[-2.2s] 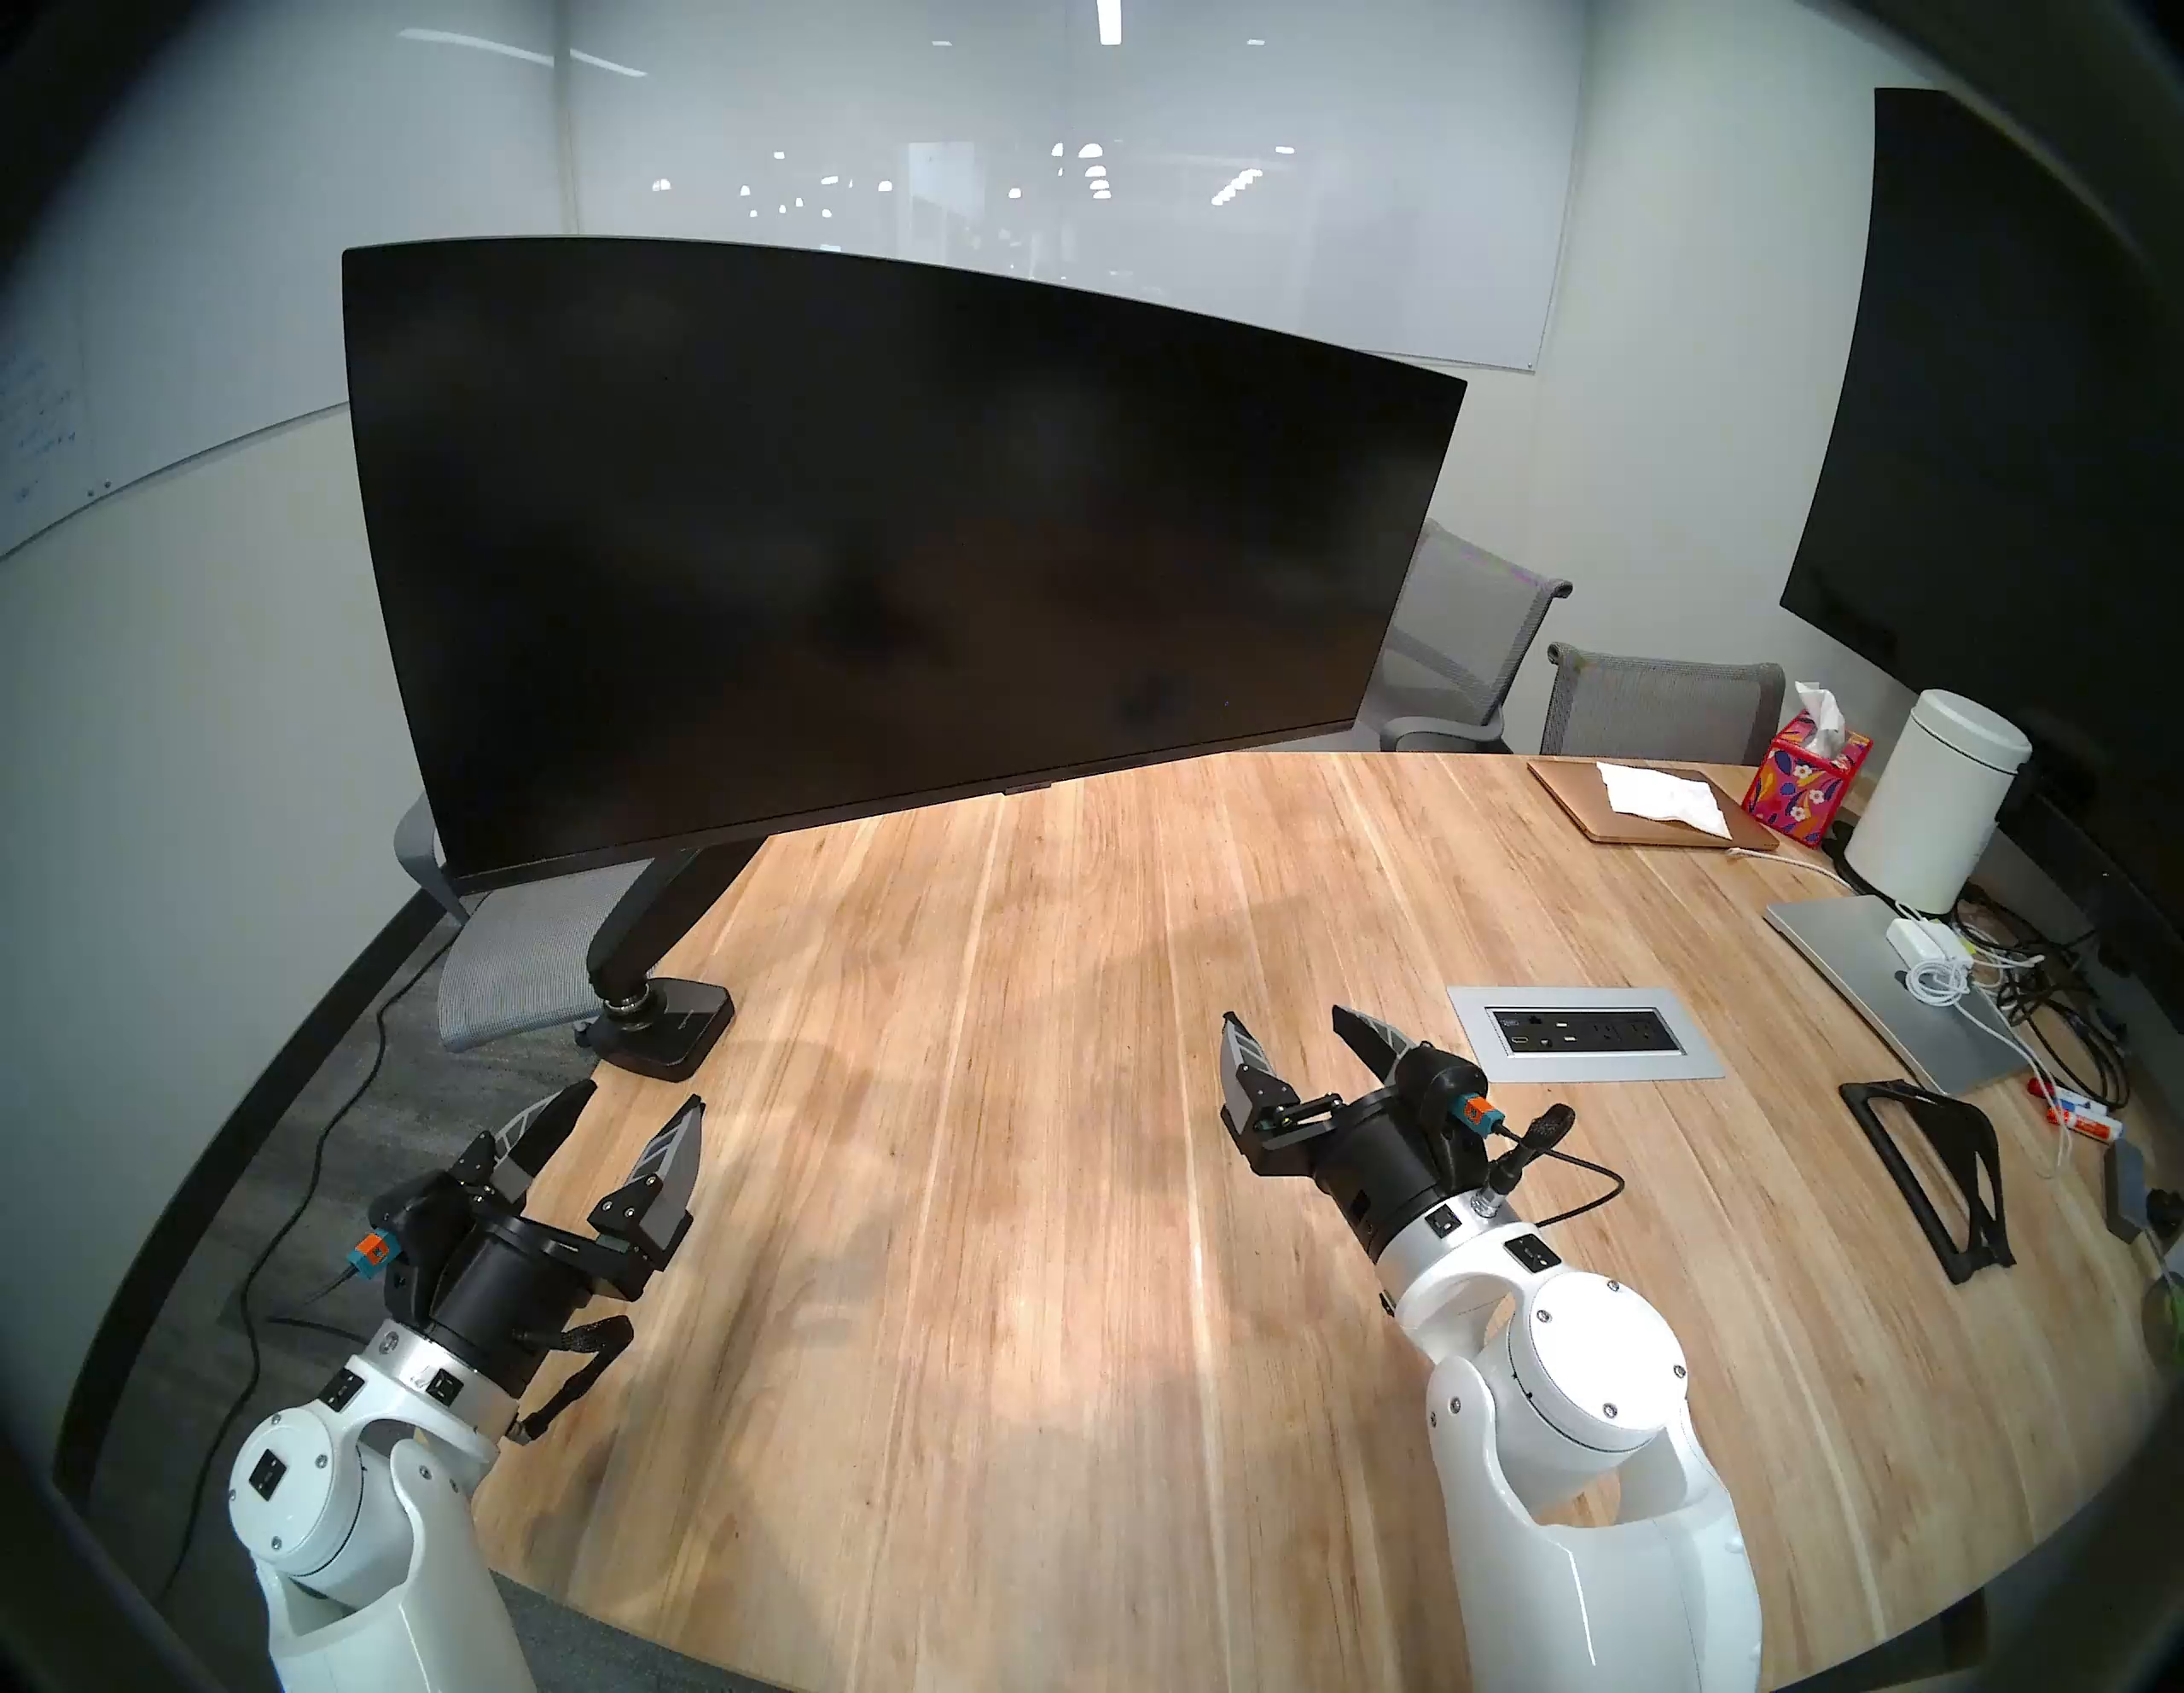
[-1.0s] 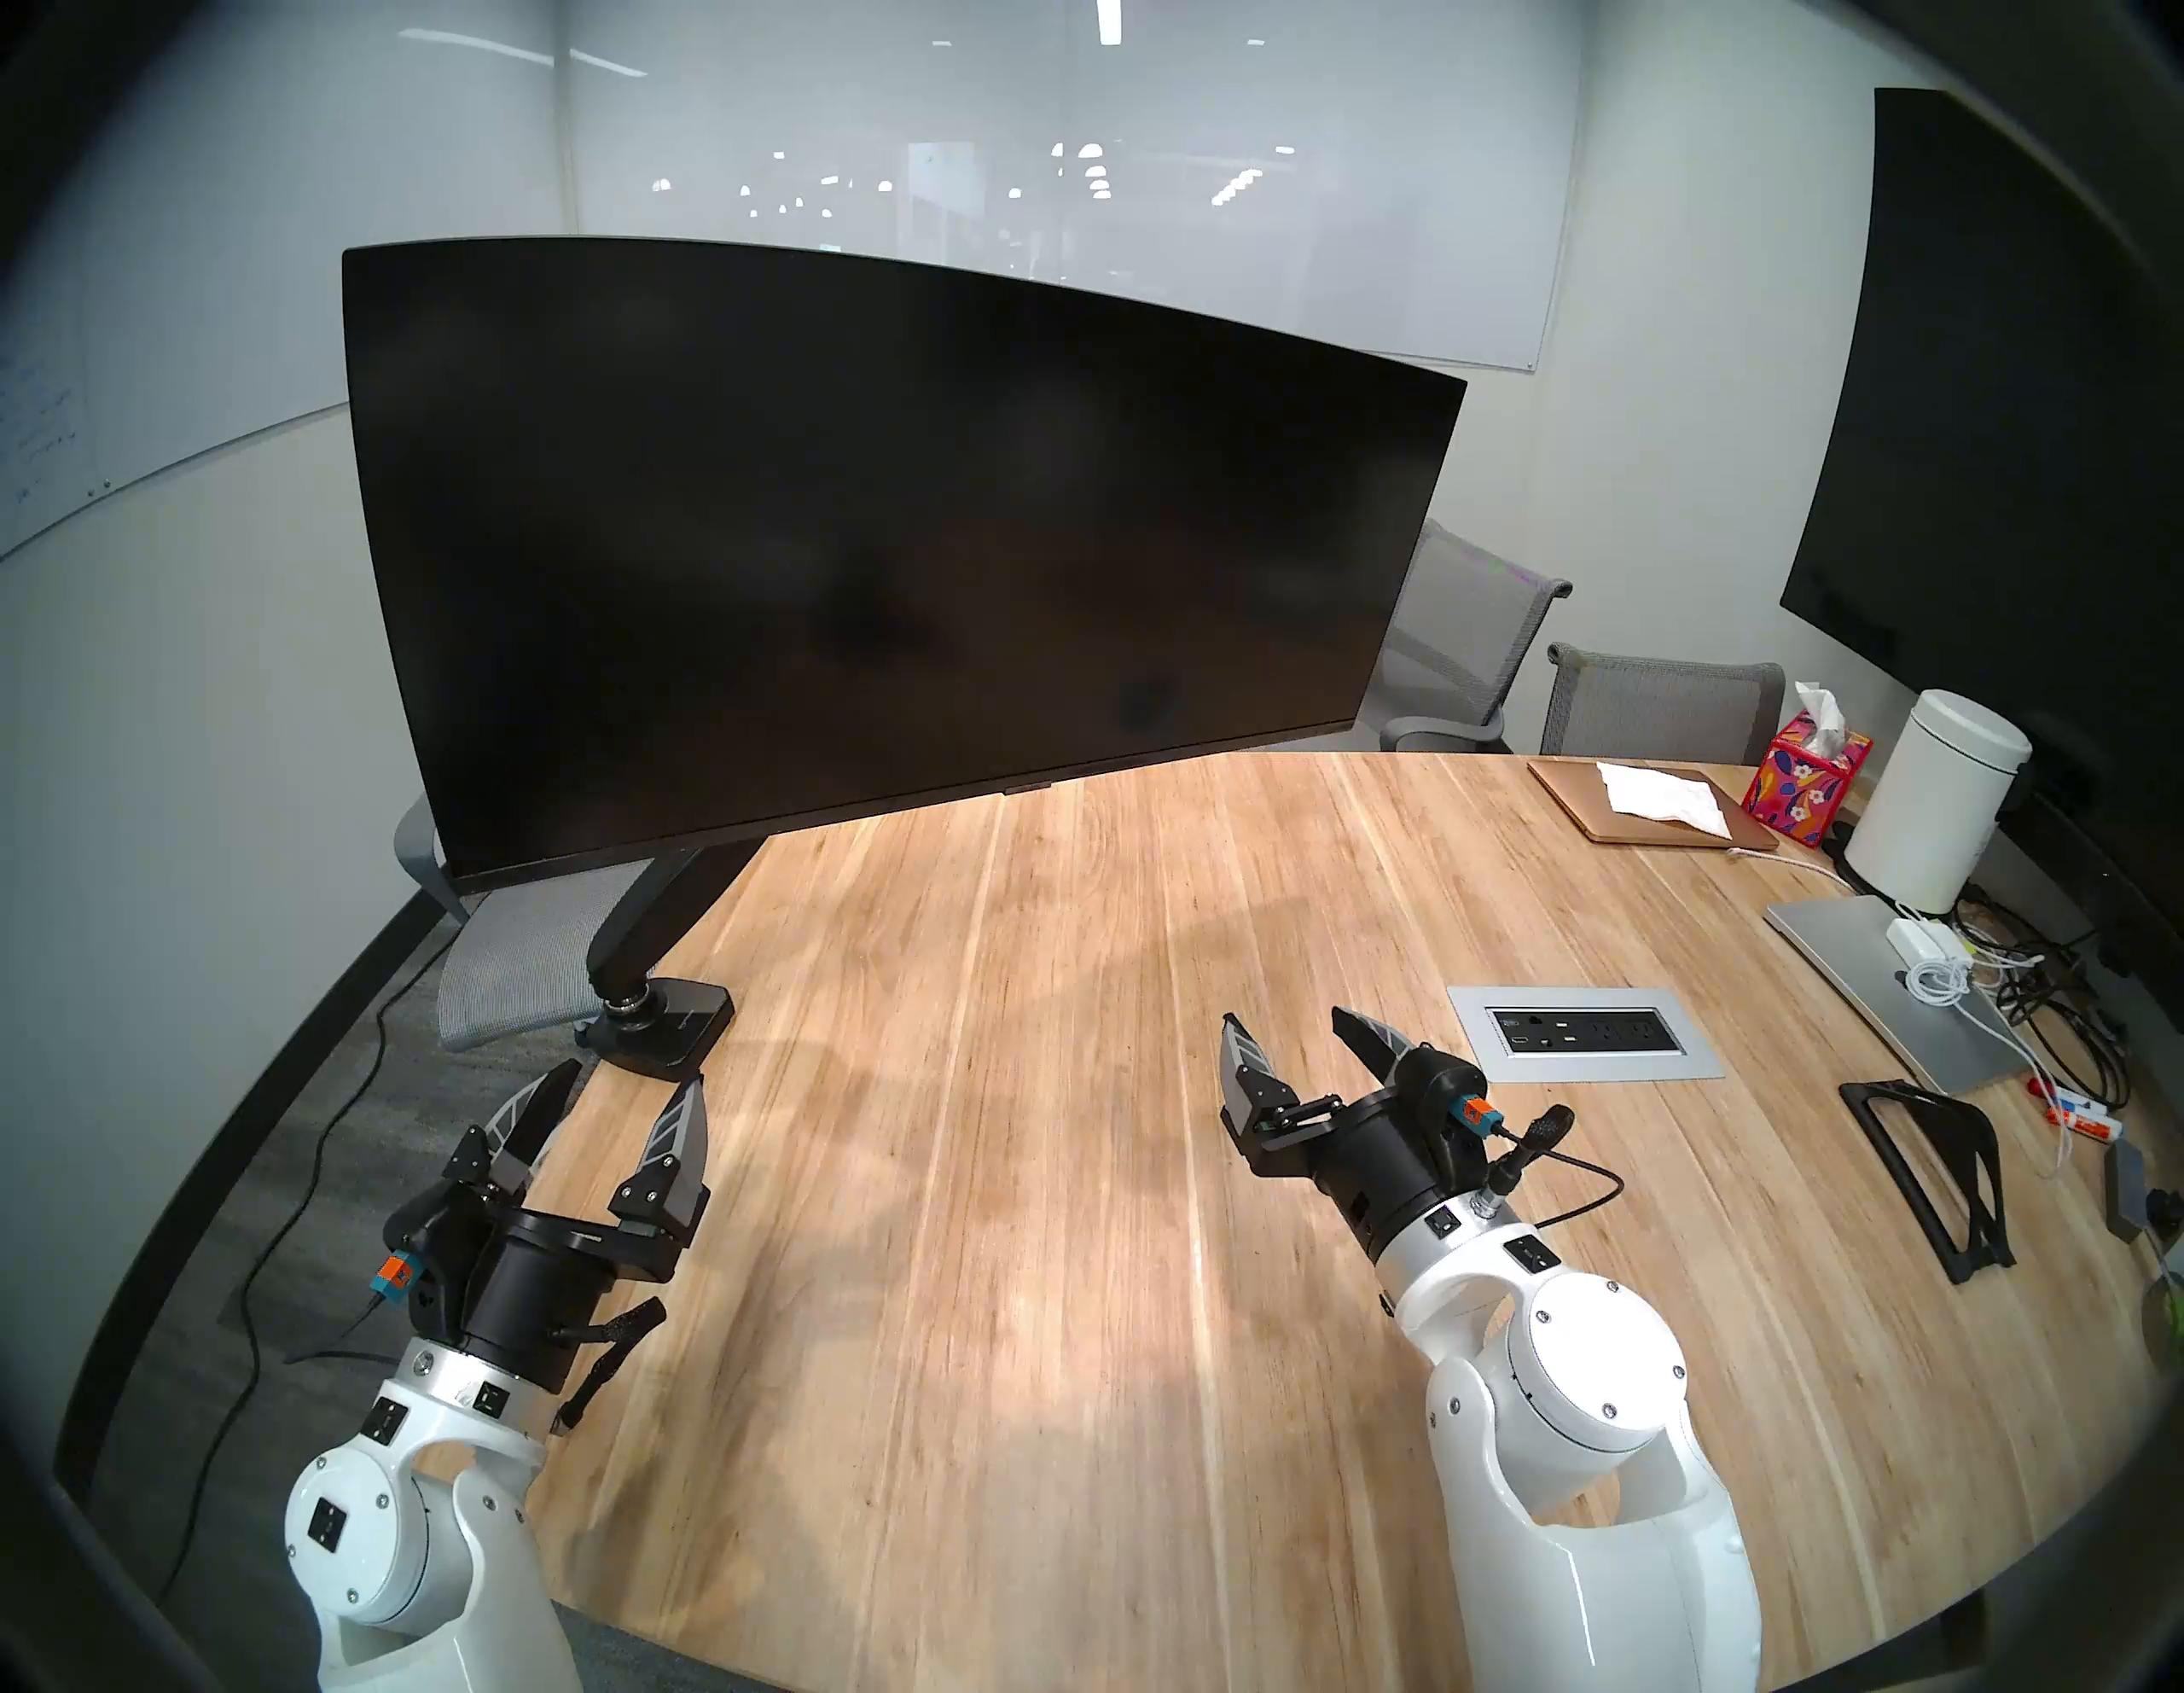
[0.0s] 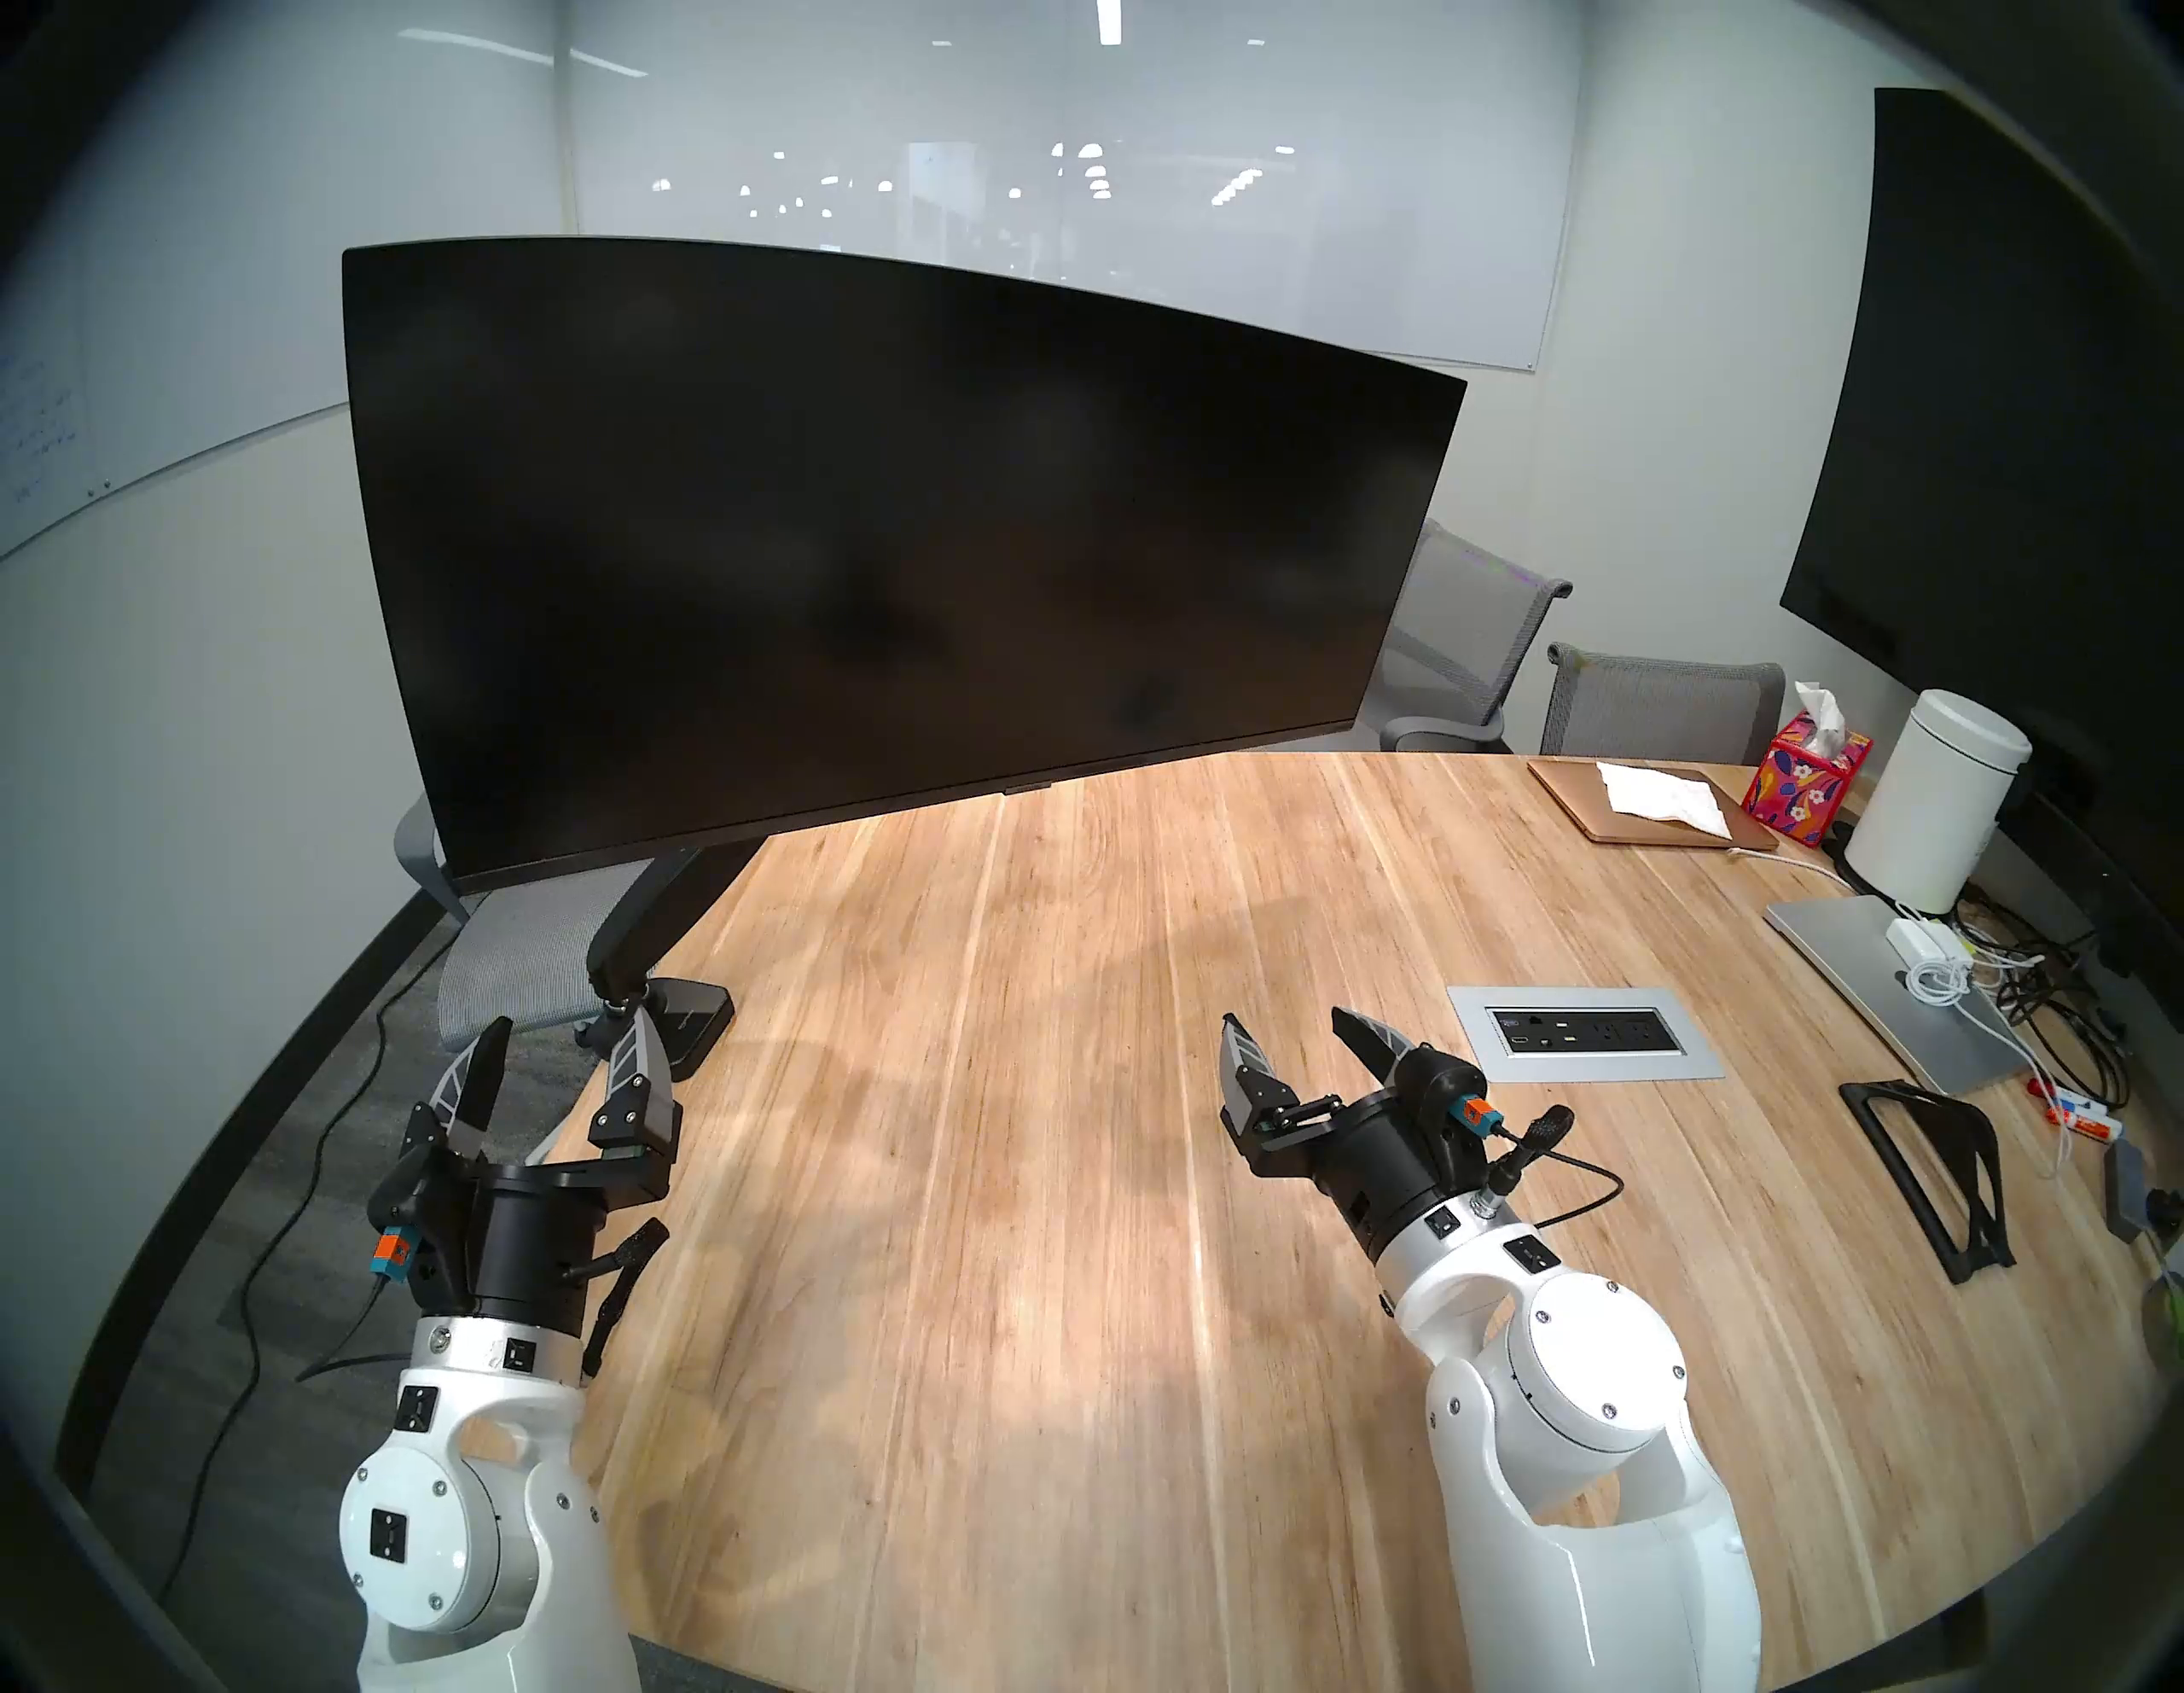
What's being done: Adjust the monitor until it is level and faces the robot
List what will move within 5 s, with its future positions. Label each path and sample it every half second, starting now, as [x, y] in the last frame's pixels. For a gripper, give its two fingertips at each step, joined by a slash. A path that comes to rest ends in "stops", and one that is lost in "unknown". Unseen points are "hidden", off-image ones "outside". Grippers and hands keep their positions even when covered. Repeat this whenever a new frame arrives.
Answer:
robot's left gripper: [509, 1015]/[632, 994] [484, 989]/[606, 964] [490, 964]/[609, 938] [502, 947]/[623, 923] [500, 928]/[618, 900] [544, 885]/[549, 884] [555, 871]/[559, 870] [556, 842]/[560, 841] [517, 826]/[521, 825] [512, 809]/[516, 807] [533, 787]/[537, 785]

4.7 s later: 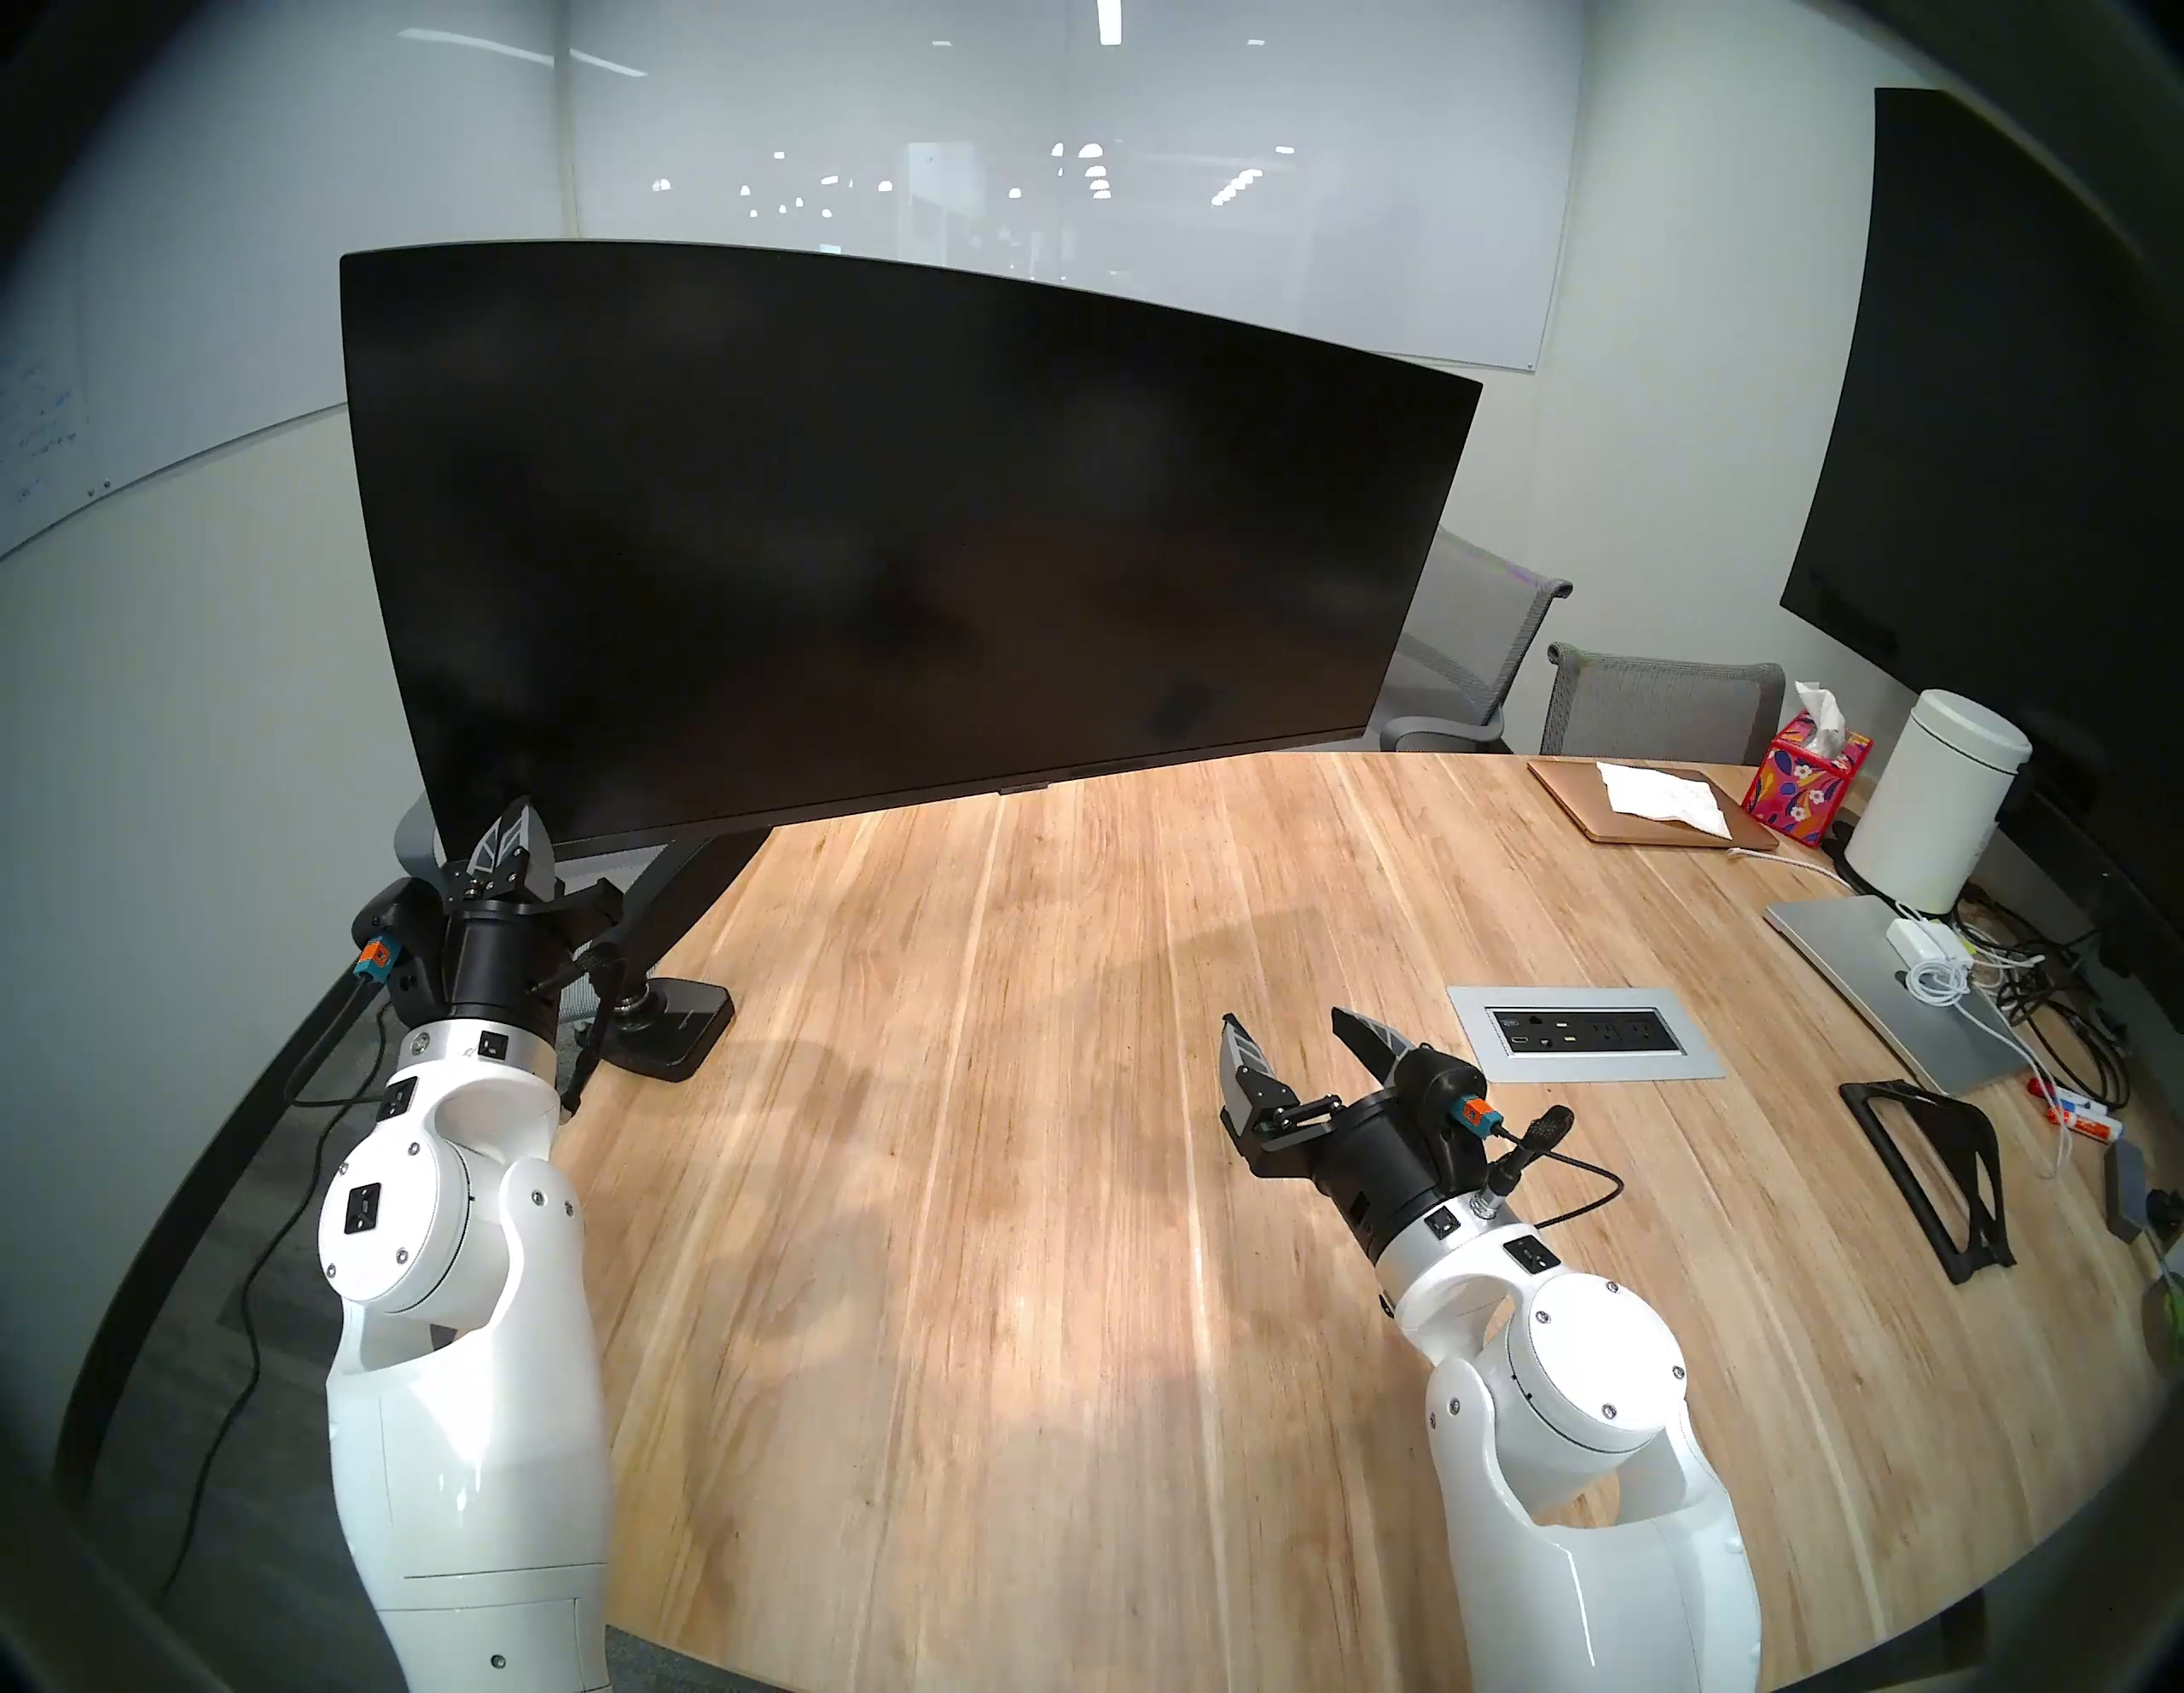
black widescreen monitor: [932, 543] [933, 541] [935, 539] [943, 543] [952, 550] [955, 550] [969, 560] [979, 565] stops
robot's left gripper: [522, 797]/[526, 796] [536, 783]/[540, 781] [529, 773]/[533, 771] [522, 770]/[525, 769] [508, 767]/[512, 765] [508, 761]/[511, 759] [478, 758]/[482, 757] [467, 743]/[471, 742] [465, 730]/[468, 729] [465, 727]/[469, 726] [480, 739]/[484, 738]

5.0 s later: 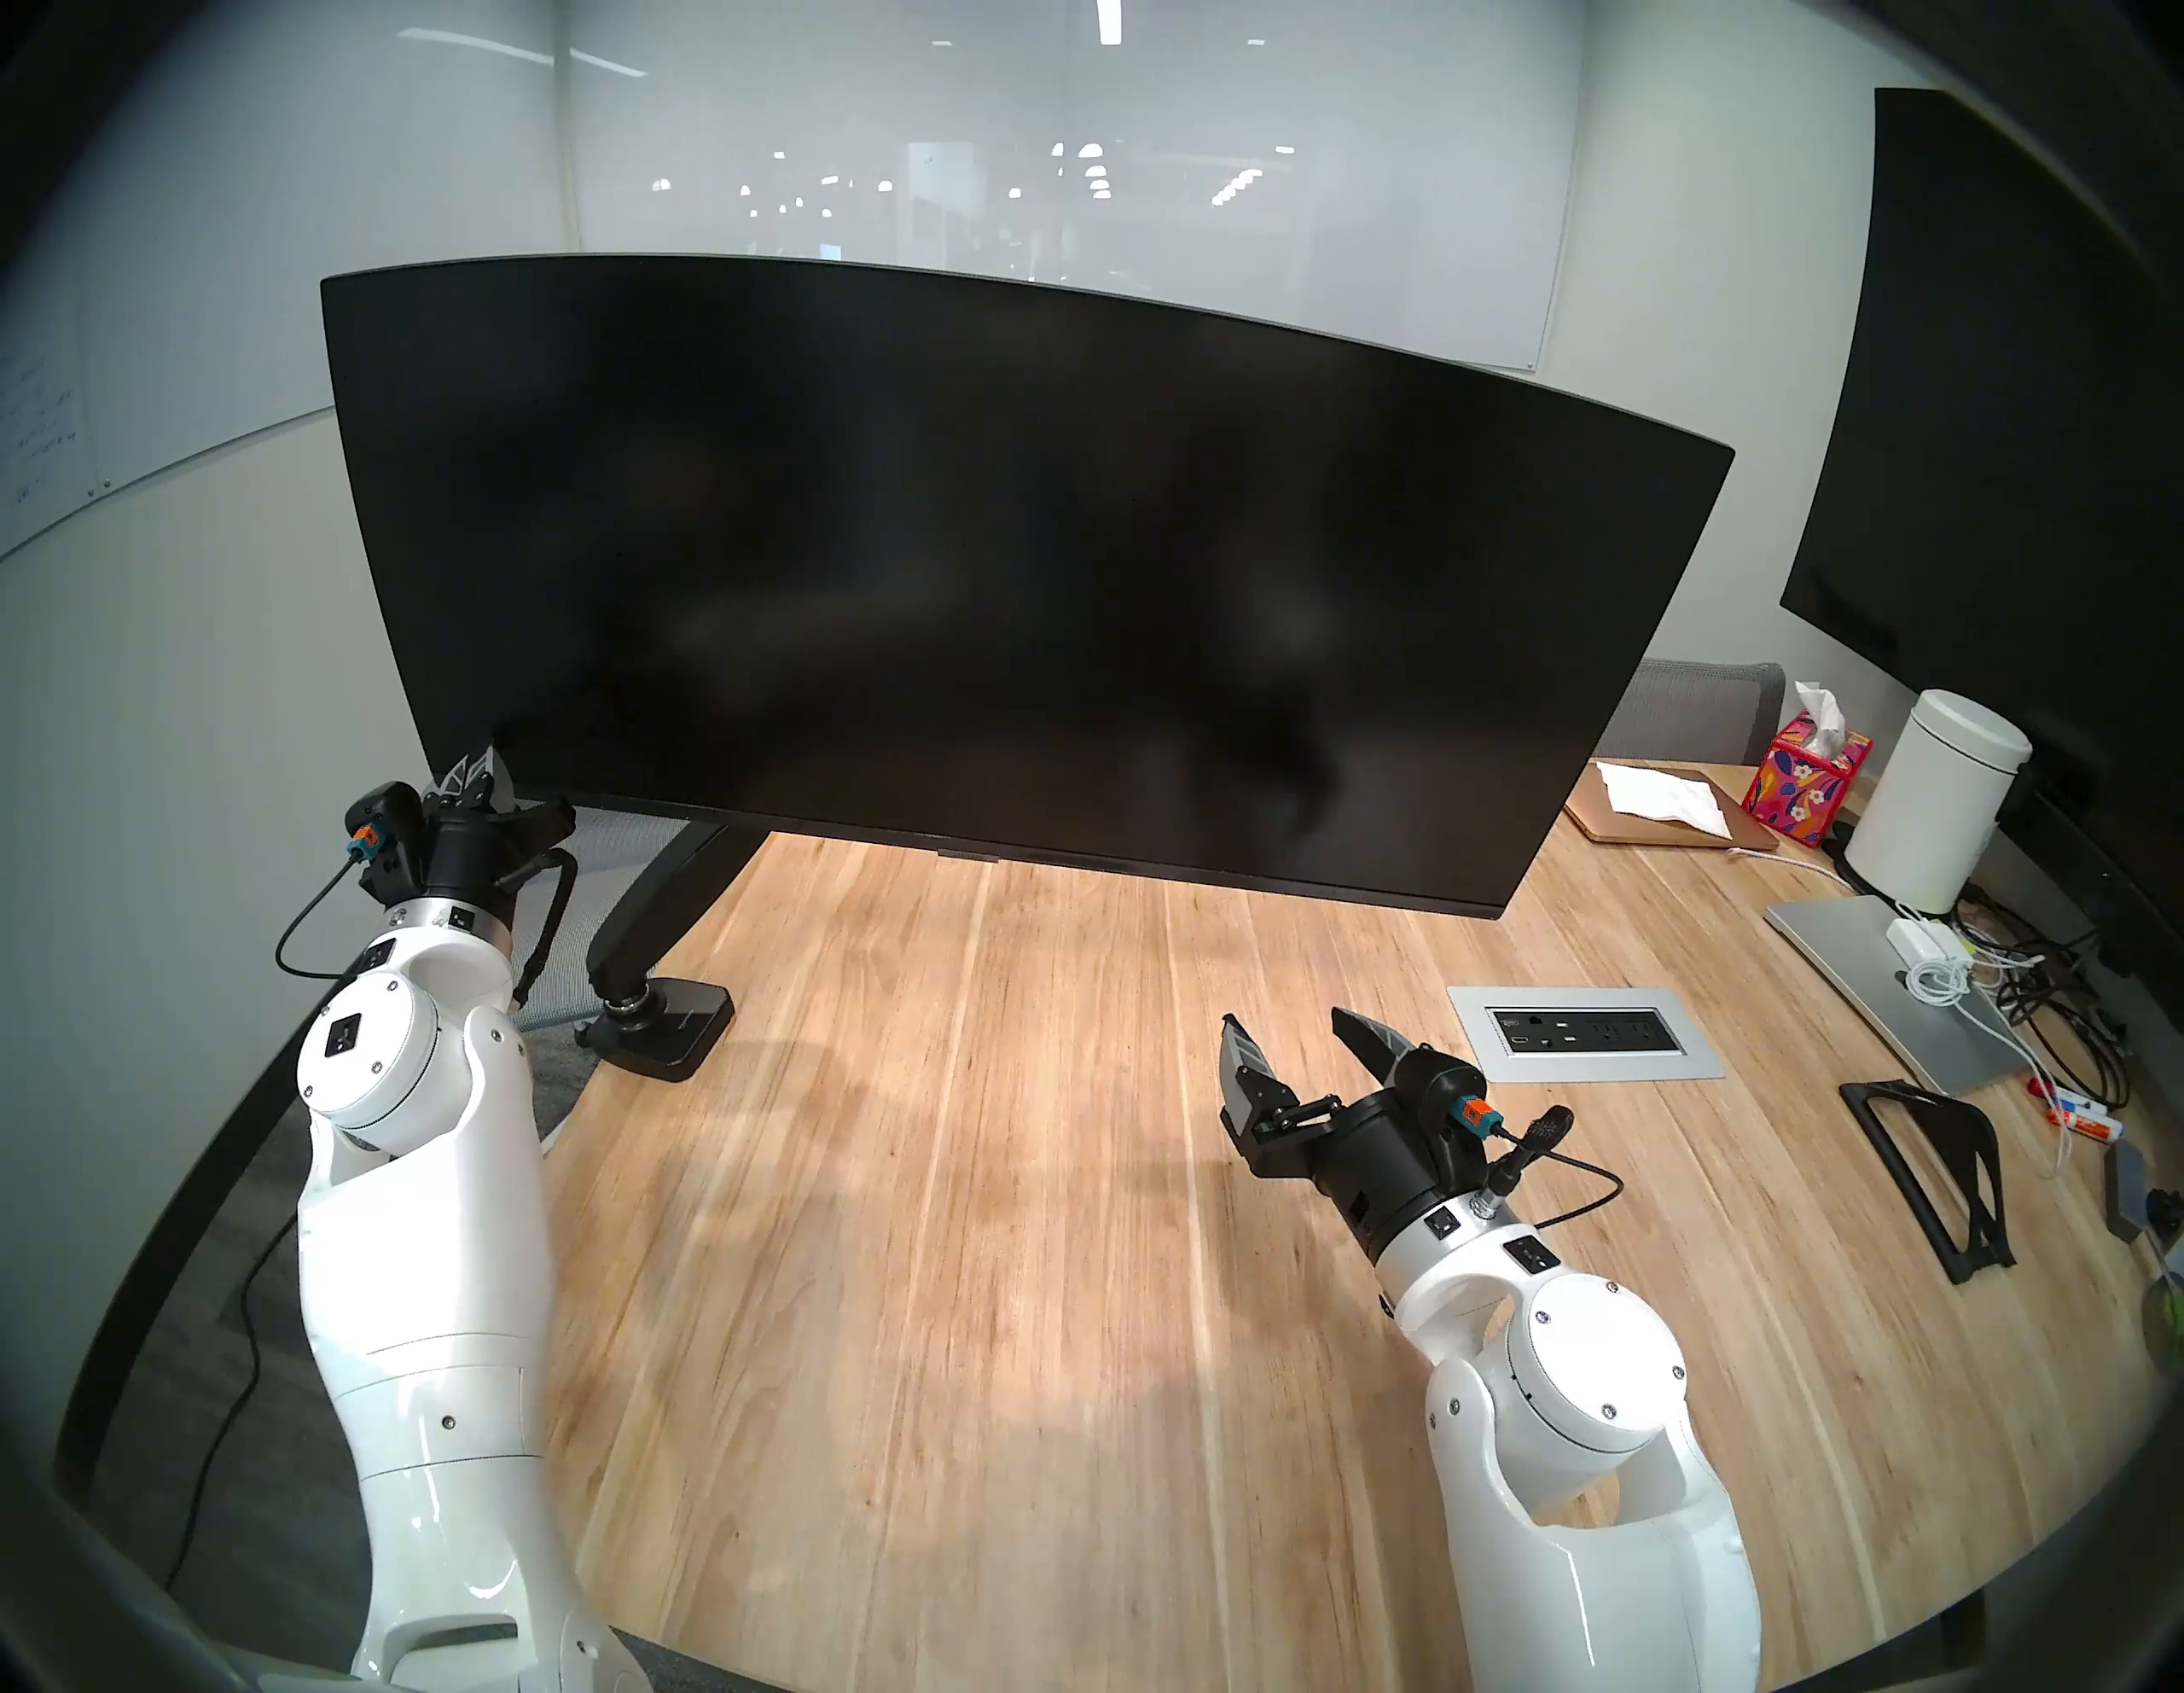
robot's left gripper: [480, 739]/[484, 738] [474, 730]/[478, 729] [463, 732]/[467, 731] [453, 722]/[456, 721] [458, 776]/[462, 775] [541, 937]/[545, 936] [556, 980]/[559, 979] [529, 976]/[533, 974] [535, 966]/[538, 964] [505, 1000]/[597, 963] [505, 995]/[597, 958]

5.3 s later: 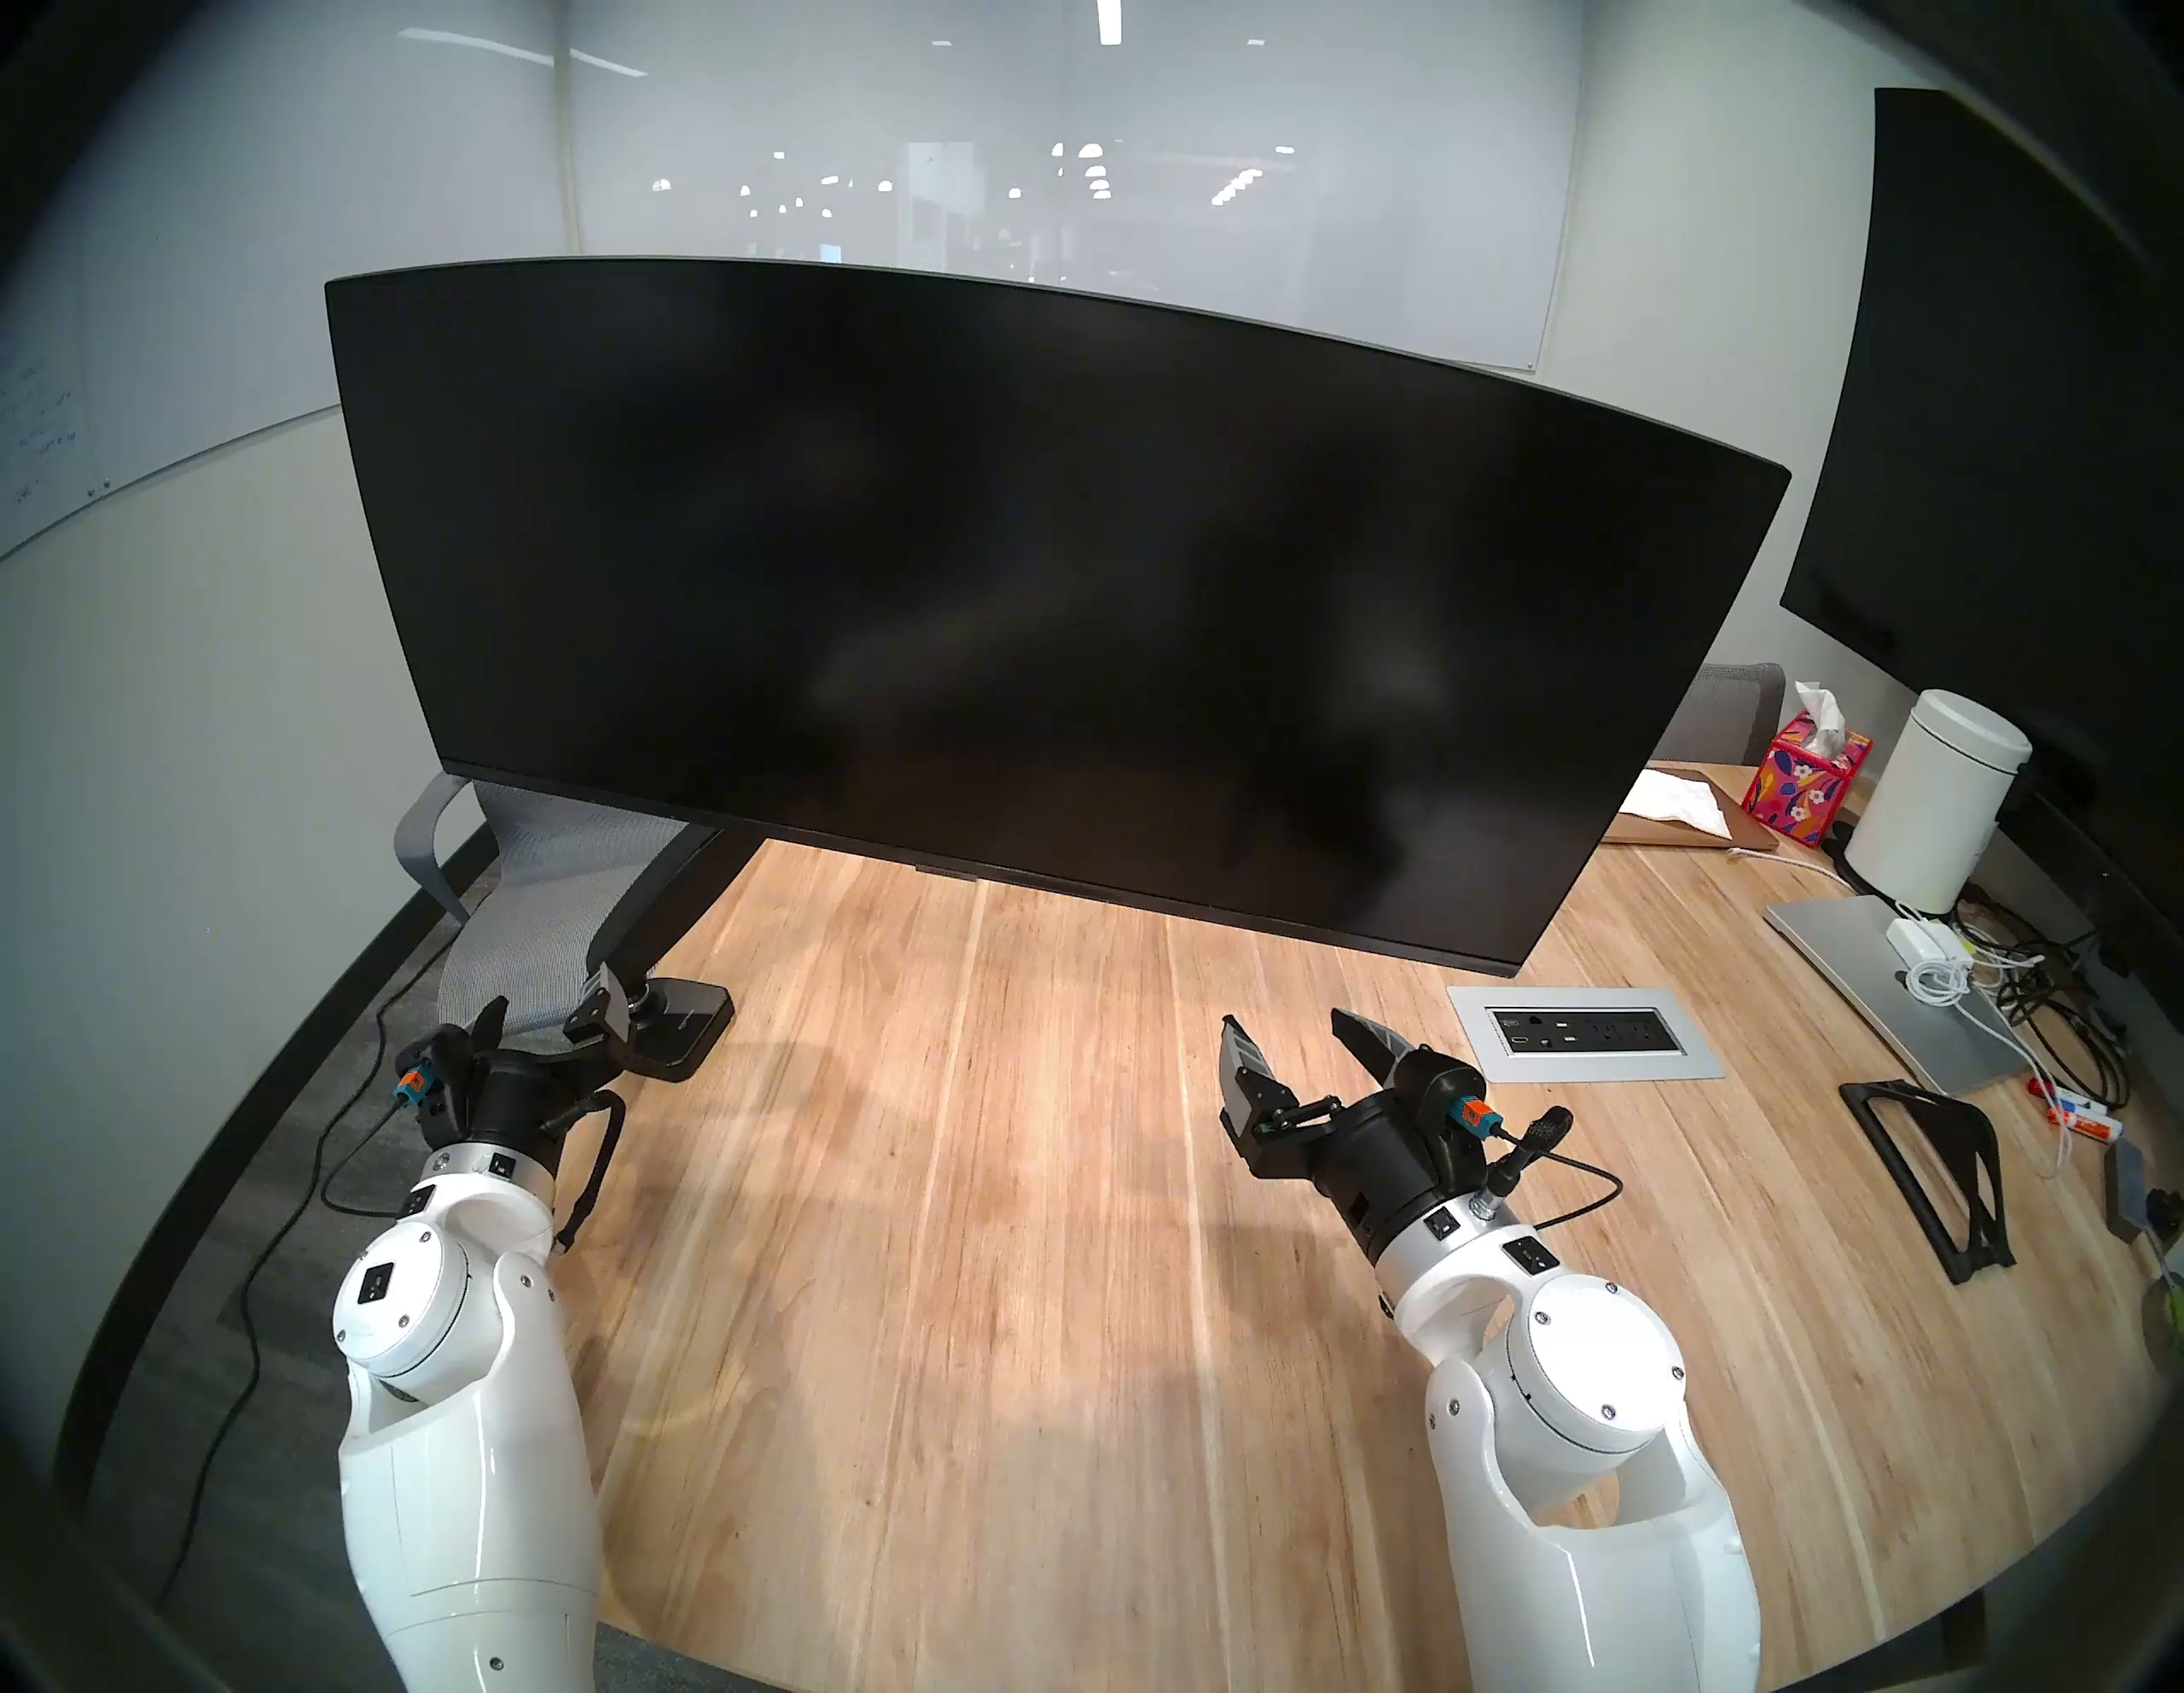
robot's left gripper: [505, 993]/[597, 957] [521, 988]/[610, 954] [554, 962]/[636, 944] [585, 965]/[666, 976] [602, 973]/[685, 1006] stops

